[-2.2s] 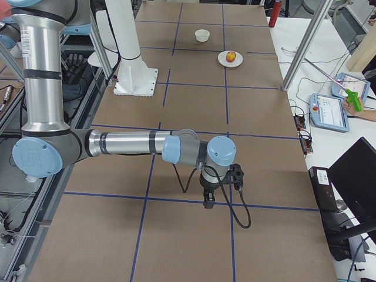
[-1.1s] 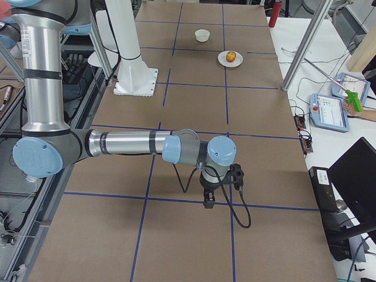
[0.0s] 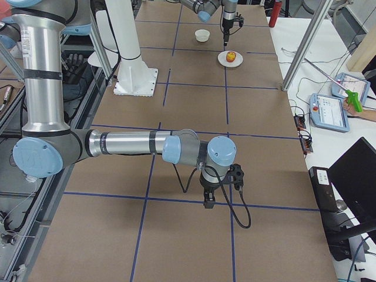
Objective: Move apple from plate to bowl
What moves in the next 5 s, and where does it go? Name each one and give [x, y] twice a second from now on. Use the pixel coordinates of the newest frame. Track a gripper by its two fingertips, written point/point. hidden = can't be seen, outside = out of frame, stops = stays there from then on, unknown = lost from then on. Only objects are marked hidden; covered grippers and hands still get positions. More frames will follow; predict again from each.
red-yellow apple: [231, 56] [231, 56] [231, 56] [231, 54] [232, 48] [232, 43] [229, 38] [219, 35] [210, 31] [204, 30] [204, 32]
right gripper: [226, 46]/[226, 41] [228, 51]/[228, 46] [230, 56]/[230, 51] [231, 55]/[231, 51] [231, 50]/[231, 46] [231, 44]/[231, 41] [227, 40]/[227, 36] [218, 36]/[218, 33] [208, 33]/[208, 30] [202, 32]/[202, 28] [202, 33]/[202, 29]

